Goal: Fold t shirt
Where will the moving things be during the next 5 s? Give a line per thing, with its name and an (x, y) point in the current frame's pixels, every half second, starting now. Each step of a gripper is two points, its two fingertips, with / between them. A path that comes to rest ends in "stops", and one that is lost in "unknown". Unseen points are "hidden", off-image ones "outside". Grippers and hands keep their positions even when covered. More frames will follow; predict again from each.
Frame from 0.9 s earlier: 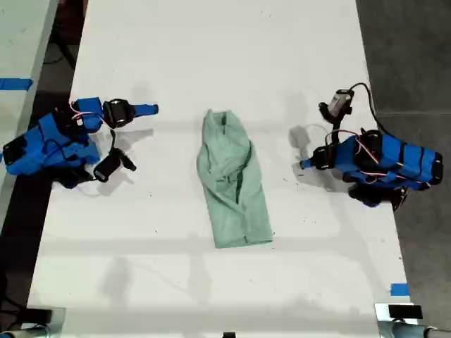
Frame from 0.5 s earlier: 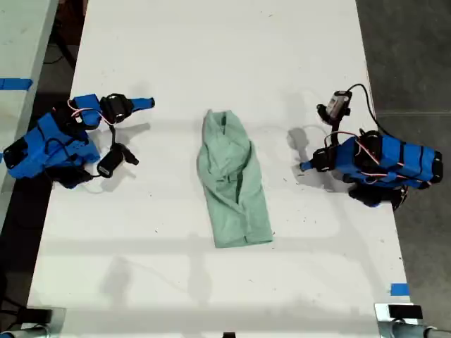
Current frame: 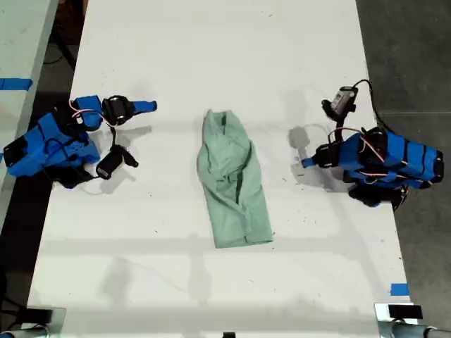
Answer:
light green t-shirt: (233, 181) (233, 181) (233, 181) (229, 181) (224, 164) (217, 144) (218, 140) stops
robot's left gripper: (155, 102)/(155, 102) (202, 165)/(202, 165) (218, 219)/(228, 219) (230, 228)/(230, 228) (224, 167)/(224, 167) (159, 66)/(170, 59) (142, 86)/(142, 86) (154, 115)/(154, 115) (155, 117)/(155, 117) stops
robot's right gripper: (304, 163)/(304, 163) (283, 190)/(283, 190) (269, 211)/(258, 216) (259, 225)/(258, 226) (241, 172)/(240, 172) (273, 91)/(261, 92) (307, 136)/(307, 136) (299, 168)/(299, 168) stops

